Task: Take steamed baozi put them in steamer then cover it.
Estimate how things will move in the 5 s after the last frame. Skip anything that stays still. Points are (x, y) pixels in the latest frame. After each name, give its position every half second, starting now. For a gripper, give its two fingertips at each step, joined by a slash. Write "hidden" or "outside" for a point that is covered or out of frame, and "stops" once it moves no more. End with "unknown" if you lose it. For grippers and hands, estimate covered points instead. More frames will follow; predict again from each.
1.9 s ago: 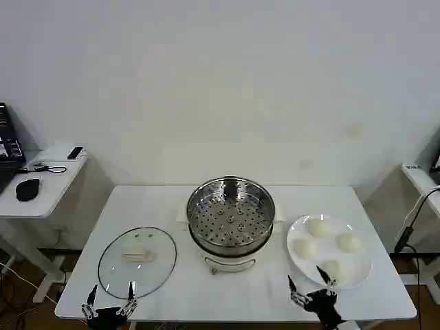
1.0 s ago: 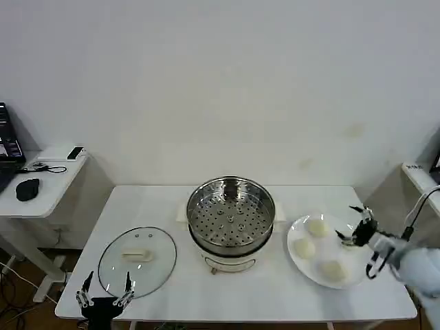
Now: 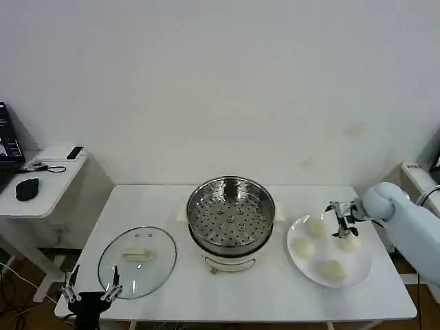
white baozi: (318, 228) (320, 224) (322, 221) (320, 205) (294, 177) (250, 175) (230, 194) (225, 201) stops
robot's left gripper: (83, 263)/(116, 263) (82, 263)/(115, 263) (82, 262)/(115, 263) (83, 260)/(116, 260) (79, 259)/(112, 259) (69, 259)/(104, 258) (65, 261)/(100, 260) (64, 261)/(99, 259) (64, 258)/(100, 257) (69, 251)/(105, 251) (67, 244)/(103, 245)
robot's right gripper: (325, 238)/(319, 218) (319, 239)/(314, 222) (321, 234)/(316, 219) (320, 207)/(315, 191) (278, 174)/(271, 158) (241, 193)/(229, 181) (234, 209)/(219, 201) (233, 207)/(217, 200) (236, 204)/(216, 194) (269, 189)/(252, 173) (317, 214)/(304, 193)

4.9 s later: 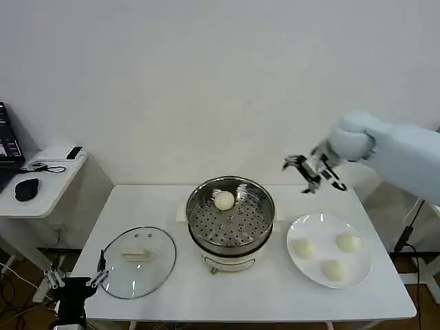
white baozi: (305, 248) (305, 248) (305, 248) (305, 248) (305, 247) (309, 223) (305, 205) (270, 209) (235, 213) (206, 216) (205, 219)
robot's left gripper: (68, 245)/(103, 246) (65, 242)/(100, 243) (62, 244)/(98, 245) (61, 246)/(97, 246) (60, 246)/(96, 247) (62, 245)/(98, 246) (64, 242)/(100, 242) (63, 240)/(99, 240) (60, 240)/(97, 240) (60, 241)/(97, 240) (65, 241)/(101, 241)
robot's right gripper: (311, 206)/(297, 186) (325, 249)/(314, 227) (319, 261)/(310, 239) (310, 262)/(302, 242) (305, 258)/(299, 241) (313, 242)/(307, 225) (297, 197)/(292, 179) (238, 204)/(233, 186) (209, 222)/(206, 204) (203, 231)/(202, 209) (219, 216)/(215, 194)

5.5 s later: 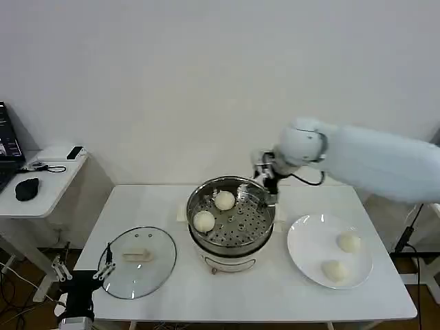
white baozi: (334, 270) (334, 270) (334, 270) (334, 270) (334, 270) (336, 270) (337, 257) (325, 219) (288, 191) (247, 205) (232, 226)
robot's left gripper: (75, 240)/(110, 240) (79, 240)/(113, 241) (84, 243)/(116, 244) (84, 245)/(116, 246) (85, 245)/(117, 247) (84, 245)/(117, 247) (84, 243)/(117, 244) (85, 240)/(118, 242) (79, 241)/(113, 242) (72, 244)/(106, 244) (68, 246)/(103, 246)
robot's right gripper: (272, 209)/(266, 186) (319, 238)/(313, 215) (341, 273)/(332, 250) (341, 281)/(332, 258) (338, 283)/(330, 261) (338, 284)/(332, 266) (339, 268)/(333, 251) (326, 220)/(321, 202) (280, 195)/(273, 178) (245, 222)/(234, 206) (236, 240)/(222, 226)

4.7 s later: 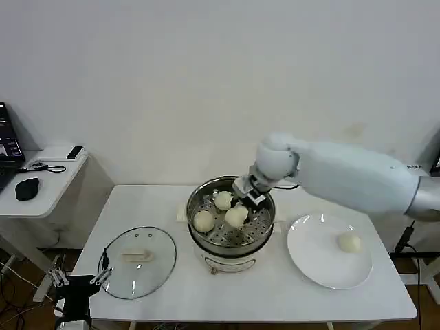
white baozi: (236, 217) (230, 232) stops
robot's left gripper: (70, 246)/(105, 246) (68, 246)/(103, 246) (69, 245)/(104, 245) (70, 243)/(105, 243) (77, 238)/(111, 240) (84, 237)/(117, 240) stops
robot's right gripper: (239, 232)/(226, 217) (235, 243)/(221, 229) (237, 242)/(220, 224) (247, 221)/(233, 200) (300, 209)/(291, 187) (341, 235)/(334, 213) (354, 249)/(347, 227) (354, 254)/(348, 233) (353, 256)/(348, 236) (351, 252)/(347, 235) (355, 254)/(351, 238)

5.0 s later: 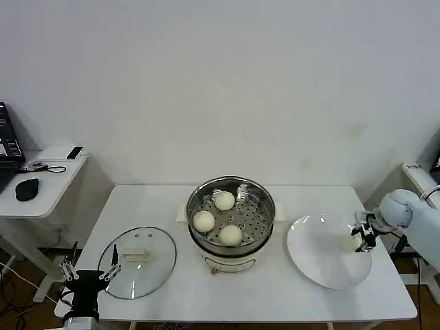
white baozi: (352, 243) (353, 230) (313, 195) (270, 187) (251, 197) (249, 208) stops
robot's left gripper: (82, 240)/(116, 242) (84, 236)/(117, 238) (83, 232)/(117, 235) (78, 233)/(112, 235) (77, 233)/(111, 234) (76, 234)/(110, 236) (76, 235)/(110, 236) (80, 236)/(113, 237) (83, 235)/(115, 238) (88, 235)/(113, 245) (116, 245)/(127, 260)
robot's right gripper: (355, 254)/(351, 238) (352, 237)/(348, 221) (316, 197)/(313, 180) (261, 198)/(258, 180) (252, 210)/(249, 194) (249, 218)/(247, 202) (246, 213)/(245, 192) (237, 194)/(244, 171) (254, 171)/(274, 153) (328, 190)/(356, 184) (353, 212)/(384, 210)

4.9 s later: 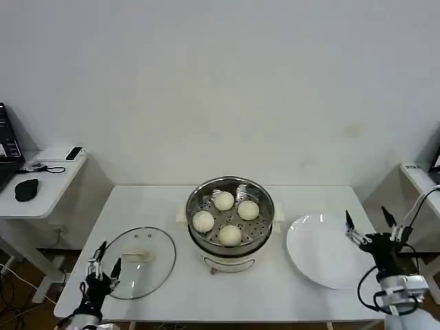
glass lid with cream handle: (137, 263) (137, 263) (137, 263) (137, 263) (136, 262) (128, 255) (111, 235) (119, 215) (156, 202) (184, 203) (206, 205)
robot's left gripper: (112, 244)/(125, 258) (124, 248)/(130, 263) (128, 246)/(132, 261) (132, 238)/(135, 253) (136, 240)/(136, 240) (130, 237)/(130, 237) (111, 213)/(111, 213) (114, 191)/(114, 191) (151, 177)/(151, 177) (185, 179)/(185, 179) (209, 181)/(209, 181)
robot's right gripper: (352, 209)/(383, 206) (353, 221)/(385, 219) (351, 227)/(382, 224) (347, 231)/(378, 229) (344, 233)/(375, 230) (340, 233)/(370, 229) (333, 235)/(362, 231) (335, 240)/(365, 235) (329, 244)/(358, 240) (318, 249)/(346, 244) (313, 252)/(341, 247)

